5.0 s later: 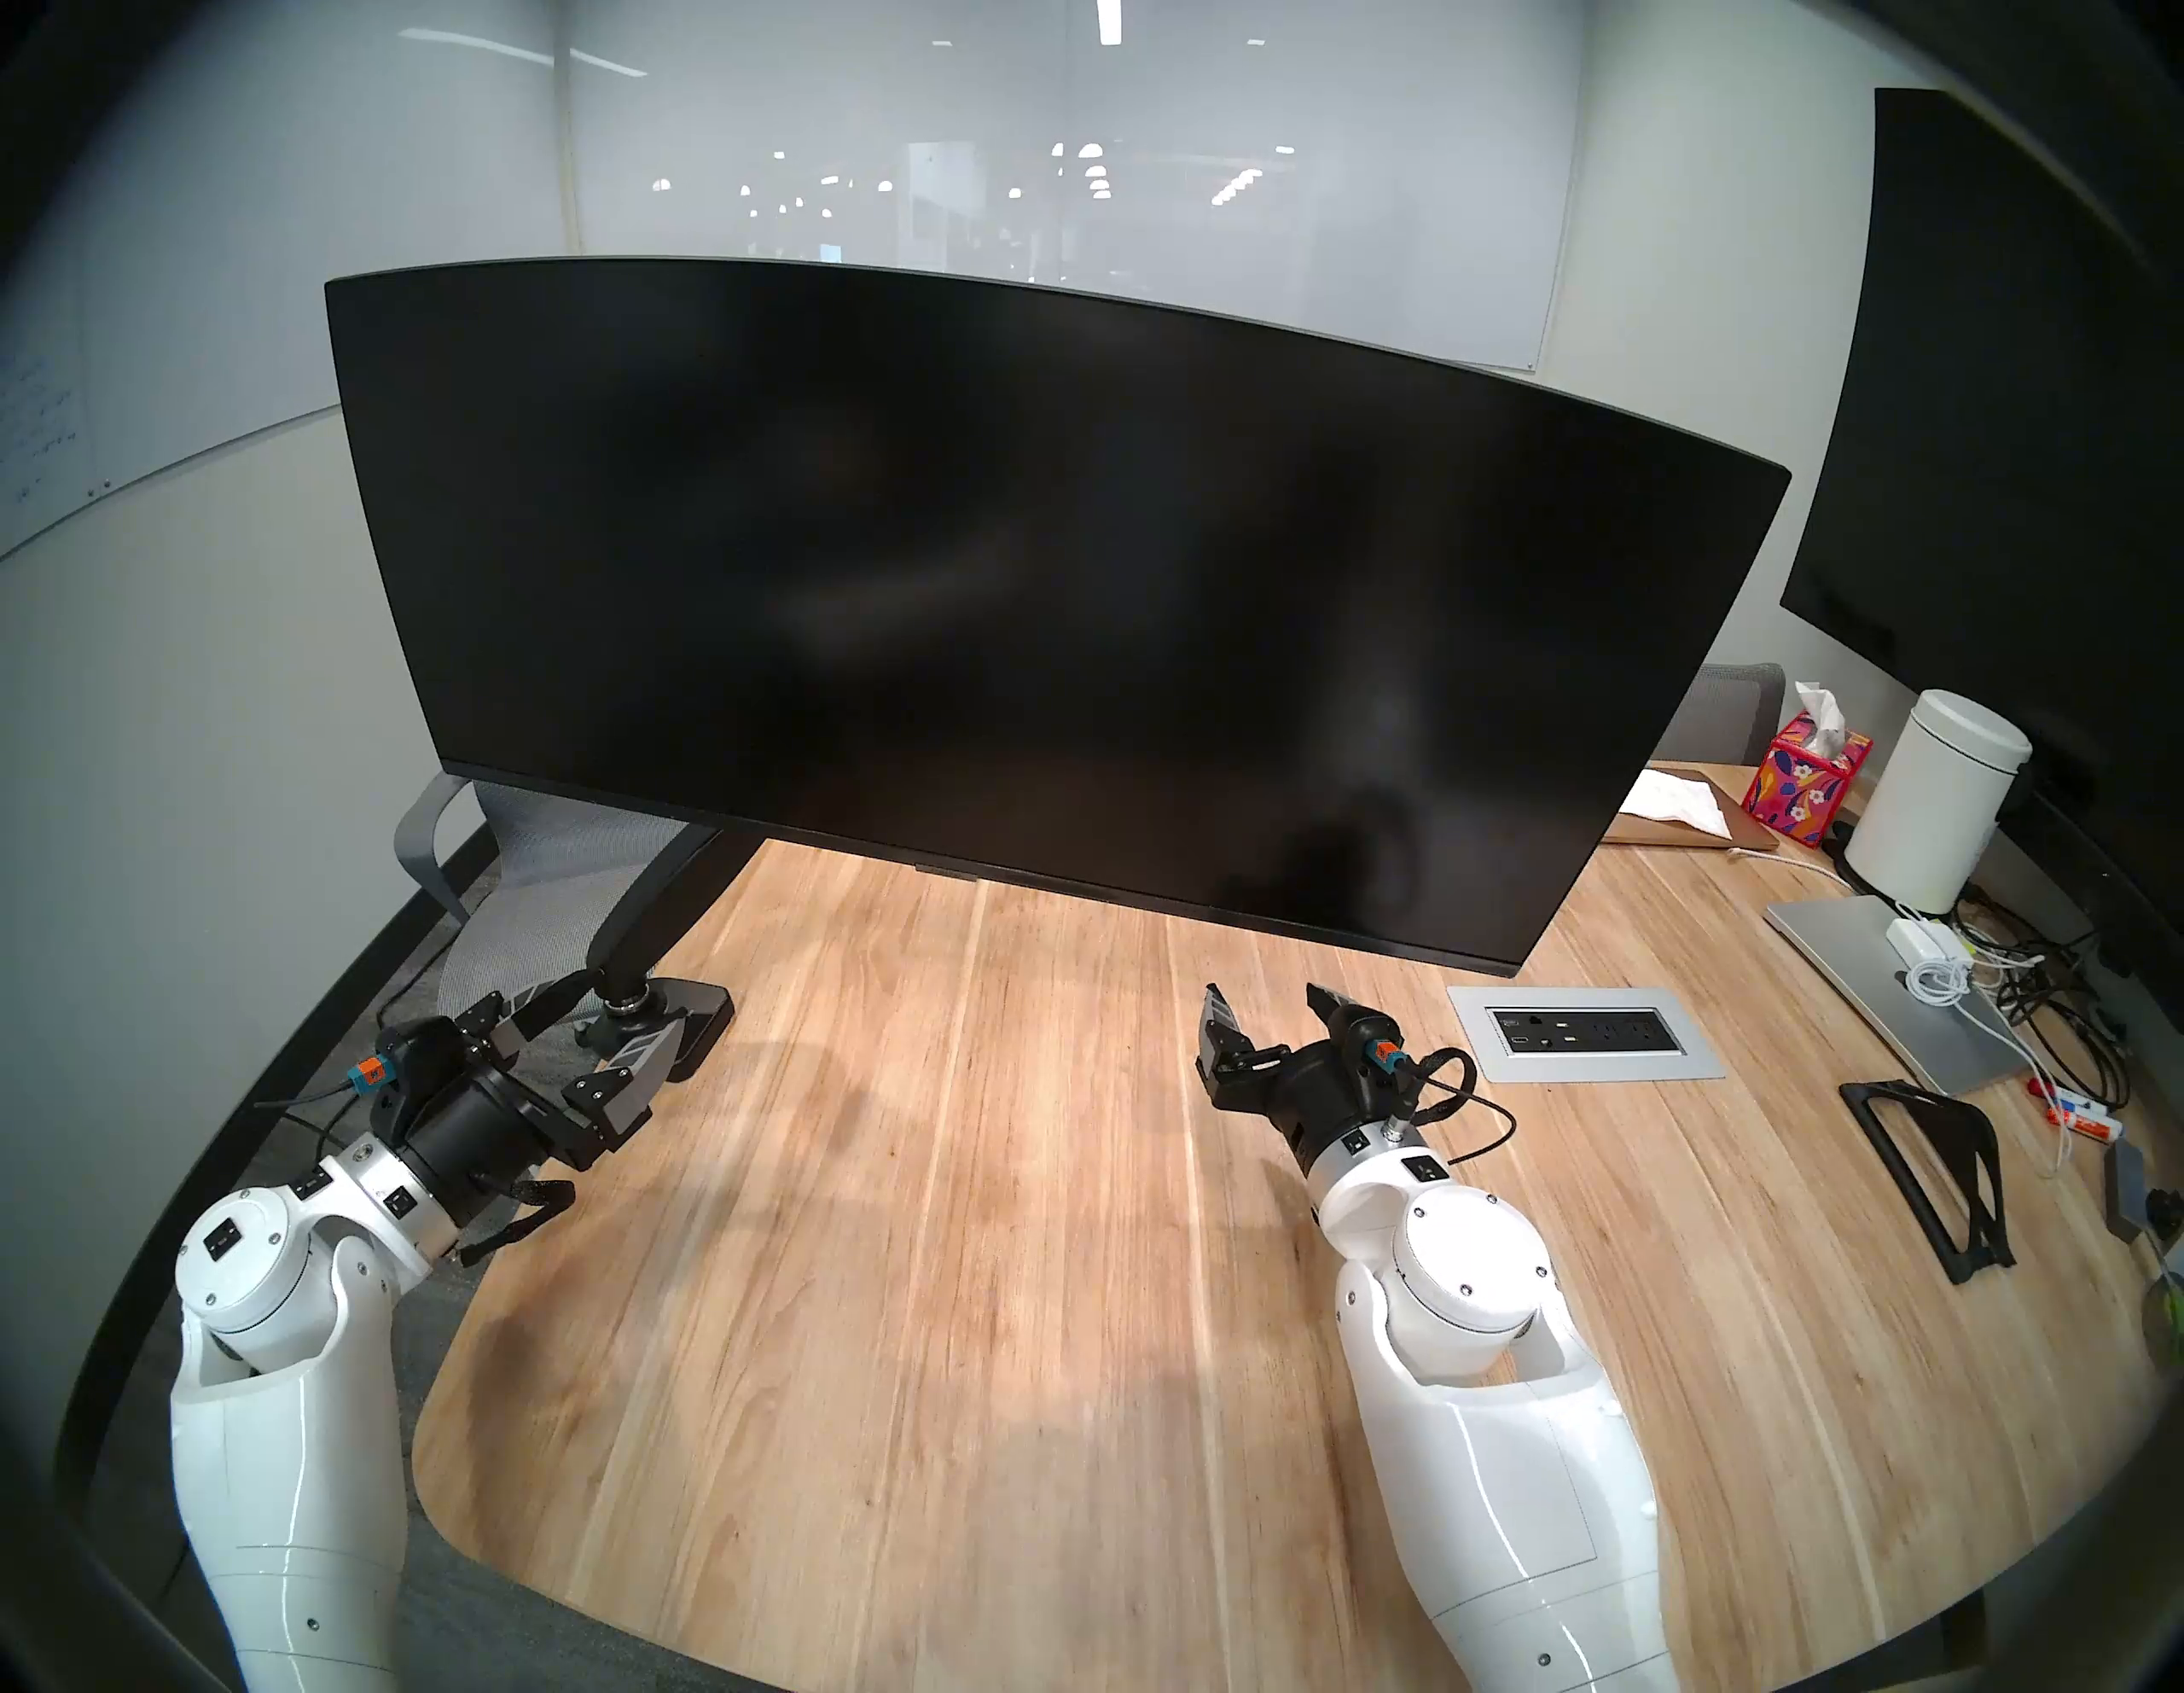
robot's right gripper: [1302, 986]/[1209, 990] [1330, 957]/[1236, 961] [1346, 933]/[1252, 935] [1355, 920]/[1261, 920] [1358, 909]/[1264, 908] [1362, 907]/[1267, 907] [1372, 903]/[1276, 904] [1377, 896]/[1282, 897] [1391, 880]/[1295, 881] stops

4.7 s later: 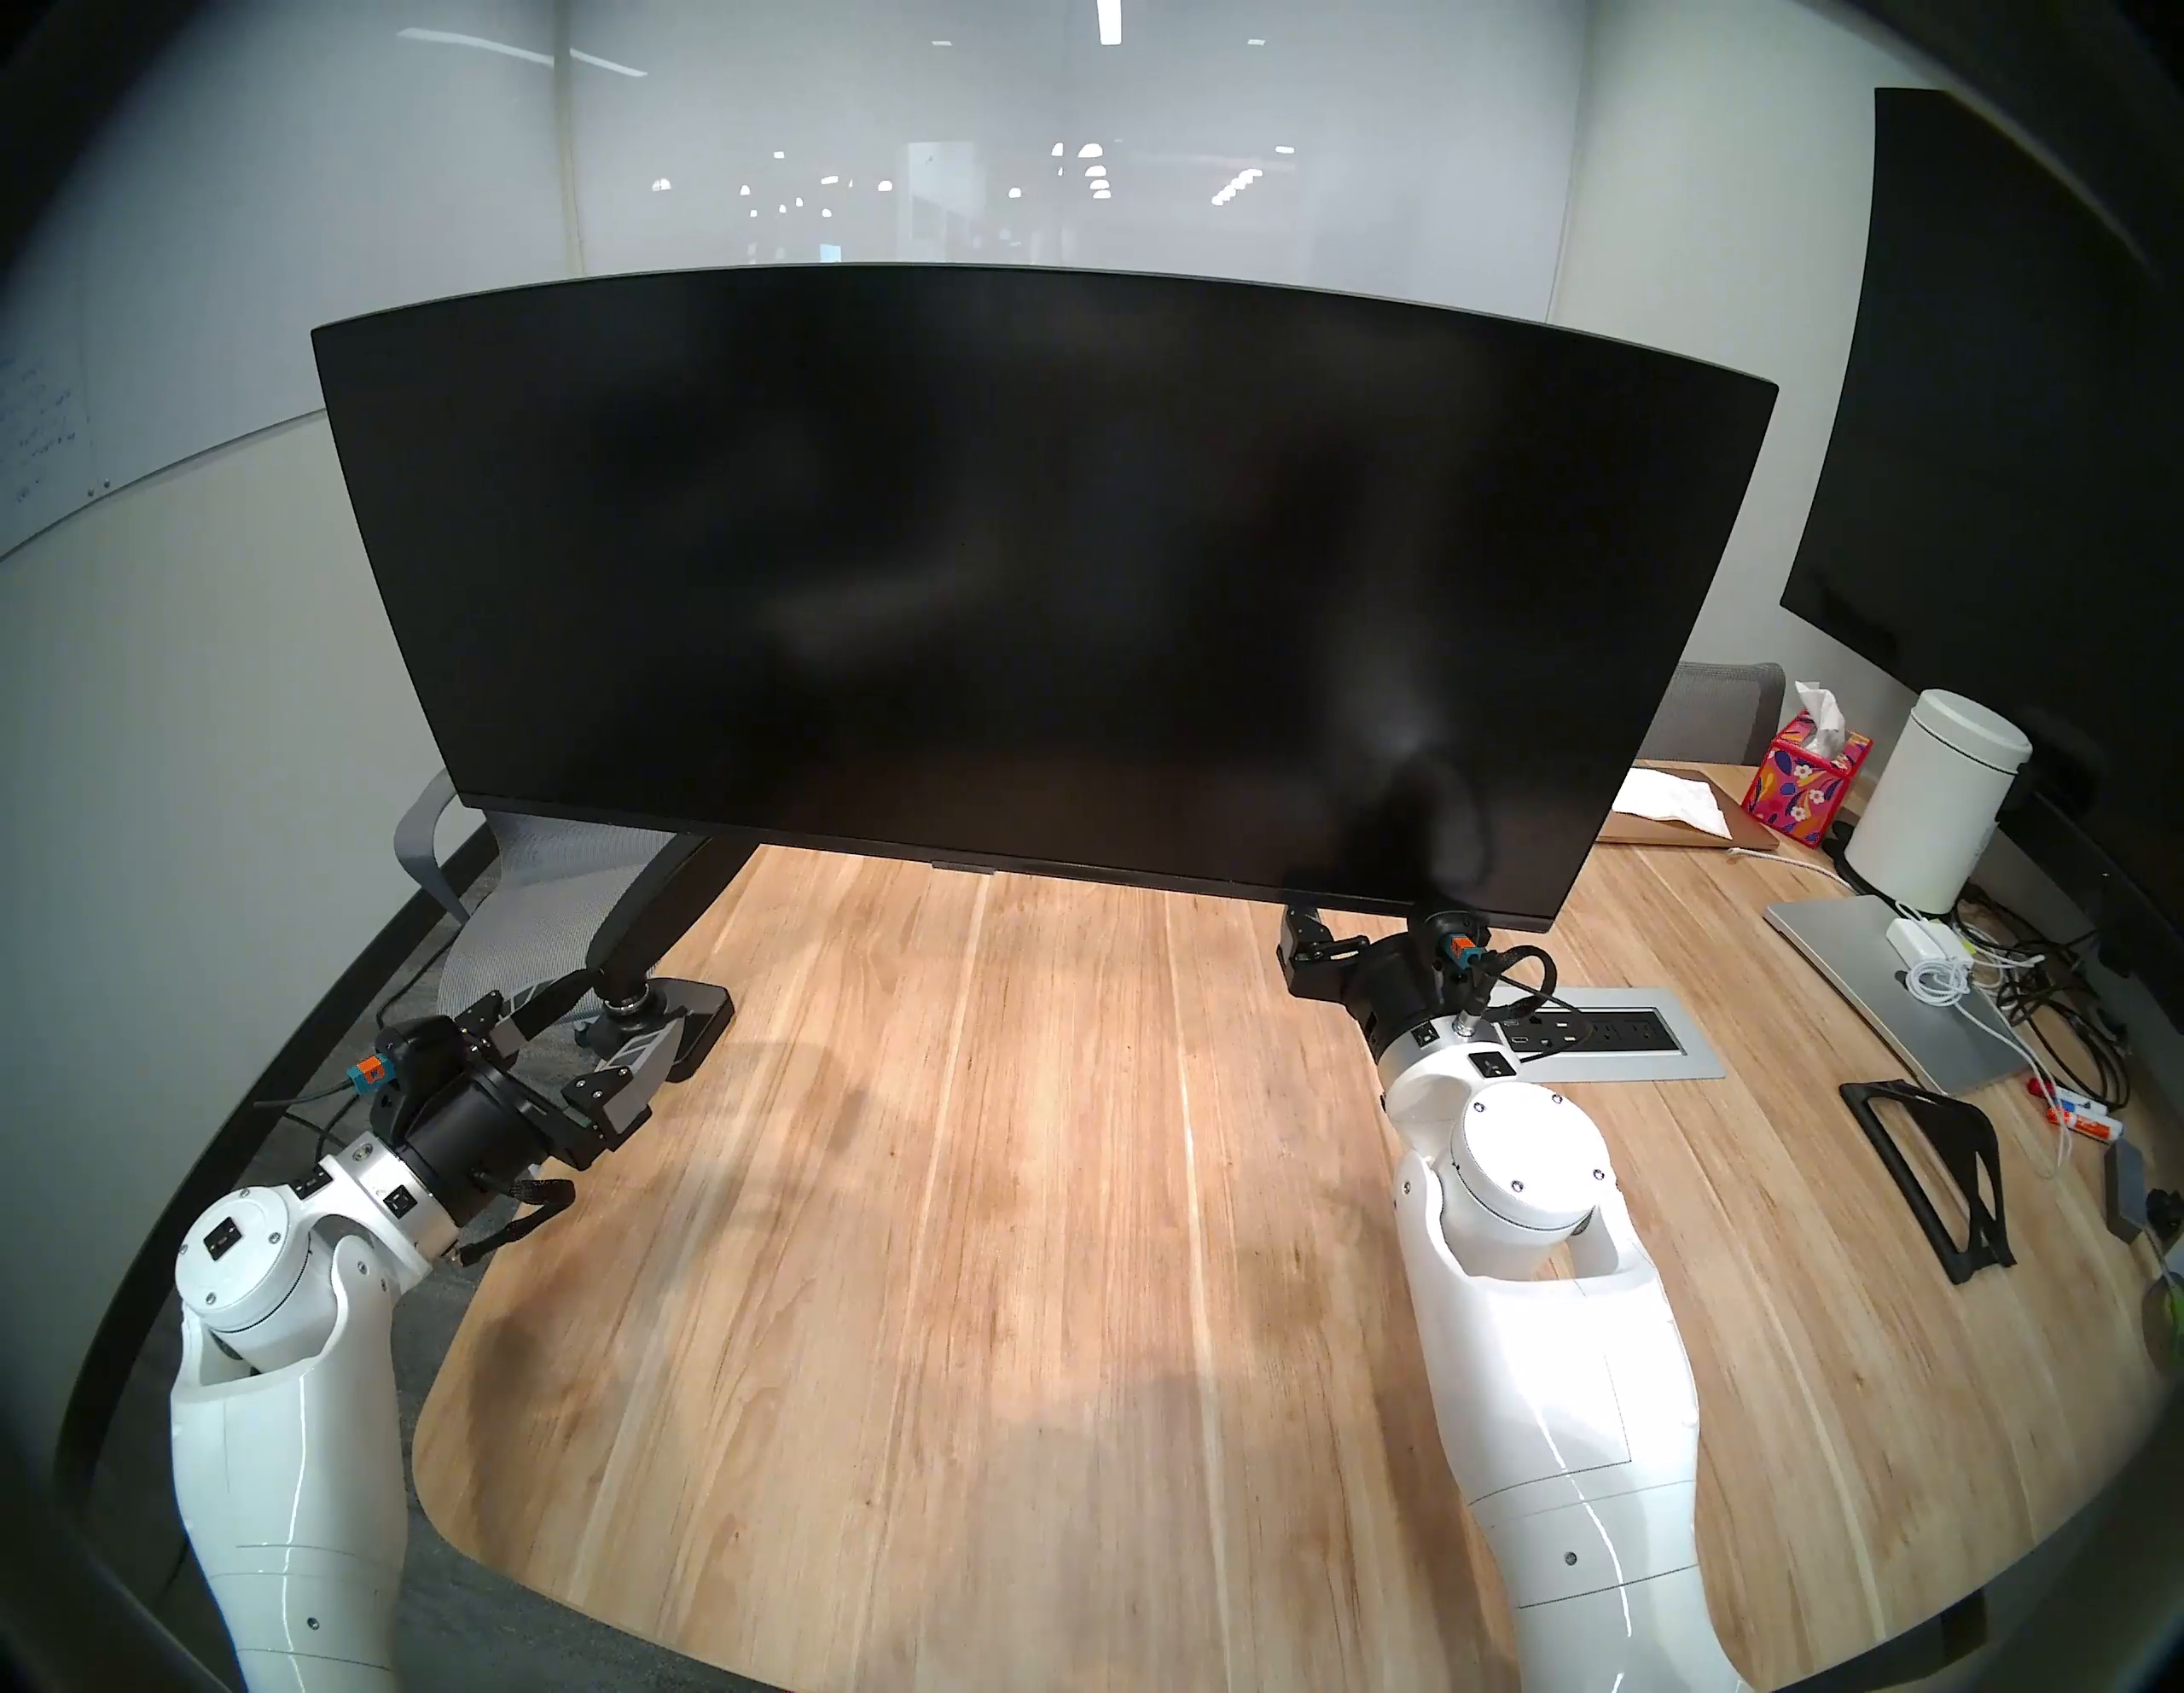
robot's right gripper: [1393, 875]/[1296, 878] [1397, 867]/[1300, 870] [1404, 854]/[1306, 858] [1395, 861]/[1298, 862] [1383, 870]/[1286, 870] [1376, 876]/[1279, 875] [1365, 896]/[1269, 893] [1361, 928]/[1265, 924] [1360, 966]/[1260, 966] [1404, 1002]/[1297, 1009] [1453, 1074]/[1346, 1088]

